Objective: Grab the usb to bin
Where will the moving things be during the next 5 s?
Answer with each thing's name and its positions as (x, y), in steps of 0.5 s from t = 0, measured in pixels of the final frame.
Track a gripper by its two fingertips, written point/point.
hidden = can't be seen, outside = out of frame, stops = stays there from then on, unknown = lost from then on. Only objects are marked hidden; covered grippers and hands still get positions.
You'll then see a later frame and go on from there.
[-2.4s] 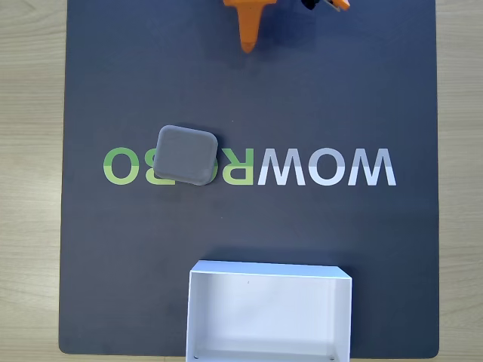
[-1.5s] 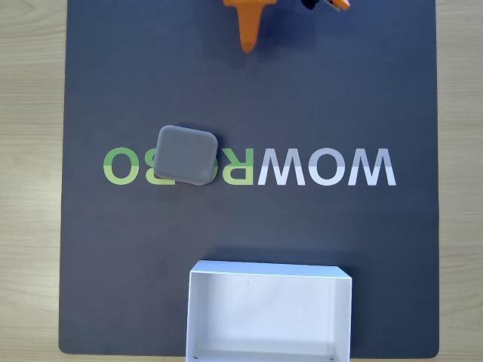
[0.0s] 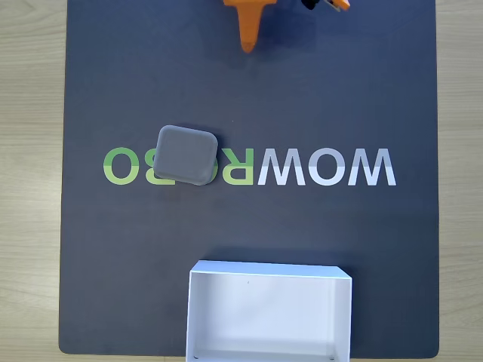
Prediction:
gripper: (248, 53)/(248, 52) (248, 53)/(248, 52) (248, 53)/(248, 52) (248, 53)/(248, 52) (248, 53)/(248, 52) (248, 53)/(248, 52) (253, 53)/(253, 52) (246, 76)/(245, 75) (169, 98)/(169, 96) (164, 118)/(166, 81) (188, 124)/(184, 63)

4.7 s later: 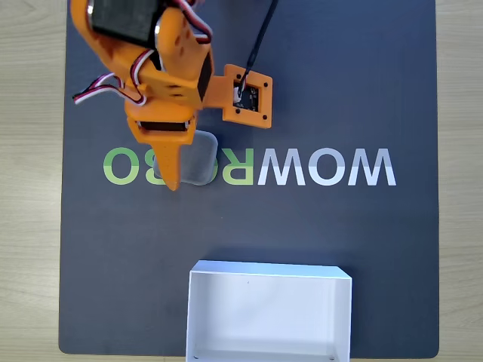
gray rounded square case: (186, 155) (186, 159) (183, 159) (180, 167) (203, 175) (249, 214) (254, 344) (267, 336) (269, 332) stops
gripper: (183, 120)/(180, 64) (188, 139)/(183, 78) (186, 141)/(182, 83) (181, 141)/(179, 103) (186, 185)/(185, 140) (246, 200)/(239, 151) (256, 350)/(249, 299) (271, 340)/(259, 294) (273, 337)/(258, 284) (276, 346)/(253, 270) (226, 193)/(226, 188)

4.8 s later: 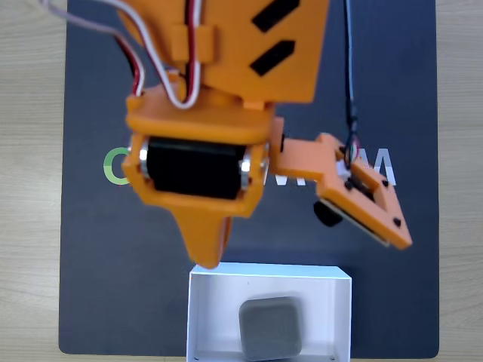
gripper: (220, 313)/(220, 305) (232, 107)/(232, 104) (236, 82)/(236, 79) (237, 55)/(237, 52) stops

